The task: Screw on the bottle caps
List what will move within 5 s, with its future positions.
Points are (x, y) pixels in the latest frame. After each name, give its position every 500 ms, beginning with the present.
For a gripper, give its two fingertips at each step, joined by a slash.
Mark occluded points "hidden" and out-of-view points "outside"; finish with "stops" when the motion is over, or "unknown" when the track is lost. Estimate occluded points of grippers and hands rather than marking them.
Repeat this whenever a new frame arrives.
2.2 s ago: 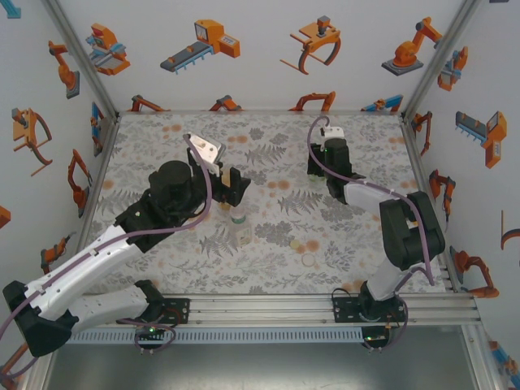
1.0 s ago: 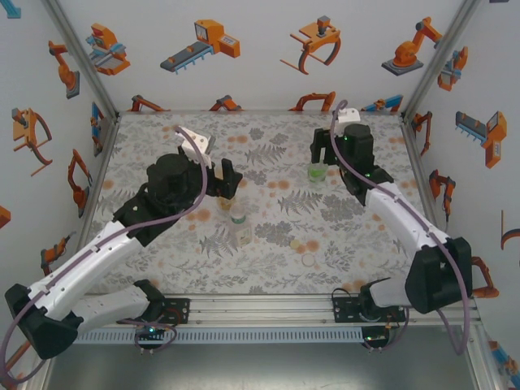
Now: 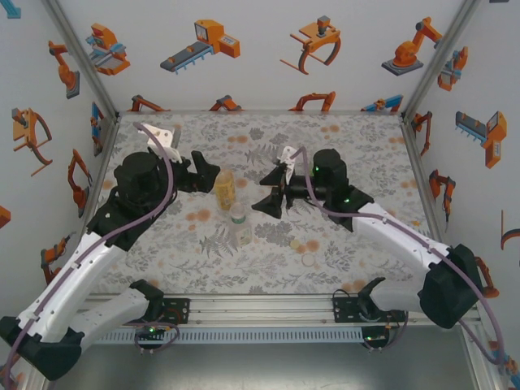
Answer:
clear bottle with green label: (240, 227) (240, 227) (240, 227) (240, 227) (240, 227) (244, 219) (271, 200) (286, 184) (296, 169) (294, 165) (295, 162)
robot's left gripper: (189, 149)/(213, 154) (182, 152)/(206, 156) (169, 158)/(195, 162) (167, 167)/(192, 171) (167, 169)/(193, 172) (173, 168)/(199, 172) (196, 158)/(219, 170) (234, 161)/(244, 186) (263, 164)/(266, 193) (285, 161)/(284, 190) (299, 163)/(297, 187)
robot's right gripper: (251, 194)/(258, 175) (234, 189)/(252, 175) (225, 206)/(246, 193) (224, 222)/(243, 210) (227, 220)/(241, 211) (229, 215)/(243, 206) (256, 199)/(269, 188) (285, 182)/(294, 169) (285, 172)/(289, 157) (286, 167)/(288, 150) (286, 165)/(288, 148)

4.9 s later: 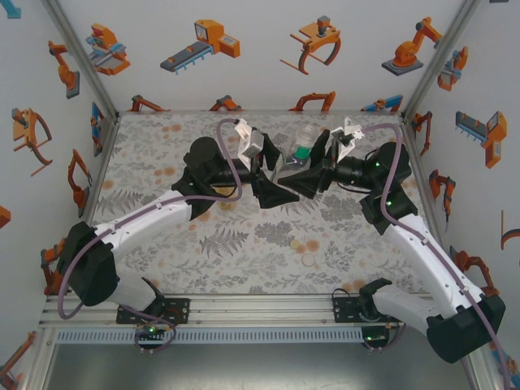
clear bottle with green label: (295, 163) (297, 159) (280, 154) (266, 151) (261, 152) (256, 153) (253, 154) (253, 154) (253, 153) (253, 152) (254, 159)
robot's left gripper: (298, 163)/(296, 188) (300, 167)/(297, 185) (294, 165)/(292, 182) (264, 158)/(269, 175) (251, 159)/(259, 175) stops
robot's right gripper: (286, 166)/(288, 149) (286, 163)/(289, 146) (290, 168)/(296, 147) (302, 169)/(314, 160) (295, 206)/(309, 204) (301, 234)/(316, 234) (302, 244)/(317, 244) (300, 246)/(314, 246) (299, 246)/(313, 246) (300, 246)/(312, 246) (297, 238)/(309, 238)

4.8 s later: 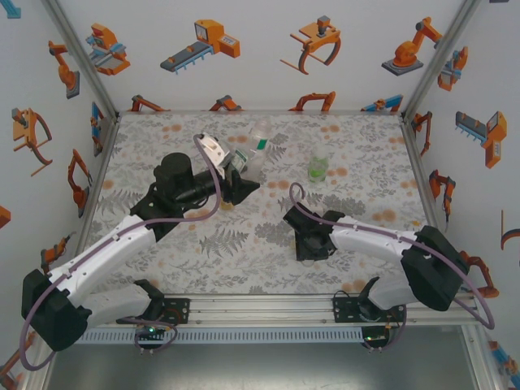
clear bottle with green label: (253, 152) (255, 170) (257, 189) (258, 206) (260, 213) (265, 222) (268, 223) (270, 224) (271, 224) (271, 224) (270, 220)
clear bottle cap: (308, 260) (306, 237) (304, 214) (301, 205) (300, 213) (298, 215) (296, 218) (295, 221) (295, 222) (294, 222) (294, 216)
robot's left gripper: (249, 161)/(259, 175) (251, 171)/(260, 186) (249, 191)/(254, 209) (248, 203)/(250, 223) (249, 209)/(249, 229) (252, 219)/(250, 239) (254, 220)/(252, 240) stops
robot's right gripper: (301, 246)/(312, 246) (293, 222)/(305, 221) (296, 196)/(306, 194) (297, 200)/(302, 188) (299, 215)/(301, 198) (297, 219)/(297, 202) (294, 222)/(293, 205) (293, 226)/(292, 209) (292, 226)/(291, 210) (292, 227)/(291, 210) (291, 219)/(293, 204)

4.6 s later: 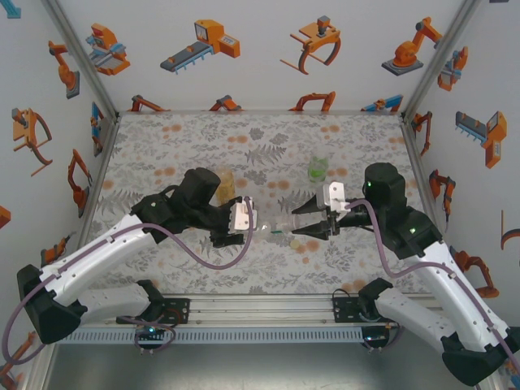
clear bottle with green label: (271, 224) (269, 219) (268, 213) (267, 208) (270, 214) (270, 218) (271, 221) (270, 221) (270, 219) (269, 212) (268, 206)
clear bottle cap: (294, 222) (294, 214) (293, 207) (292, 199) (297, 208) (299, 214) (299, 216) (298, 217) (297, 214) (295, 206) (293, 197)
robot's left gripper: (256, 221)/(254, 241) (257, 218)/(256, 237) (257, 208)/(258, 227) (257, 205)/(259, 224) (265, 209)/(265, 229) (263, 215)/(262, 235) (262, 217)/(261, 237) (262, 218)/(260, 238) (261, 217)/(260, 236) (261, 203)/(263, 223) (260, 199)/(263, 217)
robot's right gripper: (291, 227)/(291, 210) (291, 214)/(294, 200) (295, 186)/(301, 186) (298, 182)/(304, 187) (303, 173)/(317, 170) (298, 217)/(302, 191) (296, 225)/(296, 202) (295, 222)/(295, 206) (293, 216)/(295, 201) (295, 187)/(301, 182) (299, 175)/(306, 181)

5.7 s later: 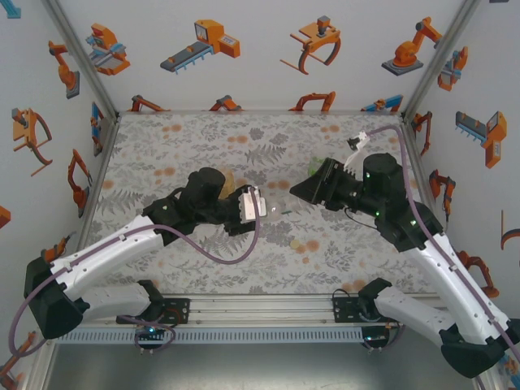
clear bottle with green label: (271, 207) (270, 214) (270, 218) (271, 220) (271, 219) (267, 211) (268, 206) (269, 204) (275, 194) (282, 192) (284, 191)
clear bottle cap: (296, 199) (298, 208) (299, 213) (299, 216) (297, 214) (294, 202) (292, 194) (292, 190) (288, 178) stops
robot's left gripper: (265, 205)/(267, 224) (266, 211)/(266, 230) (265, 217)/(264, 237) (264, 218)/(263, 238) (264, 217)/(263, 237) (262, 207)/(263, 226) (261, 200)/(264, 219) (263, 200)/(266, 219) (275, 190)/(281, 208) (283, 183)/(291, 200) (286, 182)/(294, 199)
robot's right gripper: (301, 174)/(312, 179) (298, 191)/(306, 177) (295, 224)/(295, 199) (295, 222)/(294, 204) (293, 218)/(294, 201) (292, 193)/(298, 183) (297, 174)/(305, 174) (295, 169)/(305, 170) (290, 160)/(304, 162) stops

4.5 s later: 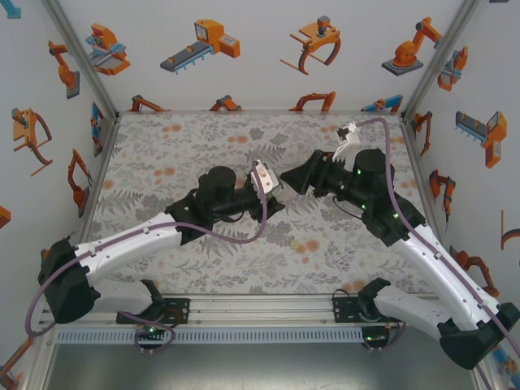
clear bottle with green label: (282, 192) (284, 191) (286, 189) (286, 183) (287, 178) (287, 164) stops
clear bottle cap: (289, 177) (290, 176) (290, 174) (288, 169) (285, 164) hidden hidden hidden (287, 152) (287, 152) hidden
robot's left gripper: (283, 183)/(291, 200) (286, 182)/(294, 199) (286, 180)/(296, 202) (281, 175)/(293, 199) (261, 177)/(275, 200) (244, 179)/(261, 202) (242, 180)/(258, 202) (242, 180)/(258, 202) (242, 180)/(258, 202) (242, 180)/(259, 203) (233, 173)/(253, 194)
robot's right gripper: (291, 159)/(303, 160) (293, 158)/(305, 158) (293, 158)/(306, 158) (293, 159)/(307, 157) (282, 149)/(298, 146) (281, 140)/(296, 138) (281, 138)/(296, 136) (281, 141)/(297, 139) (280, 143)/(298, 140) (283, 126)/(302, 122) (276, 138)/(293, 129)

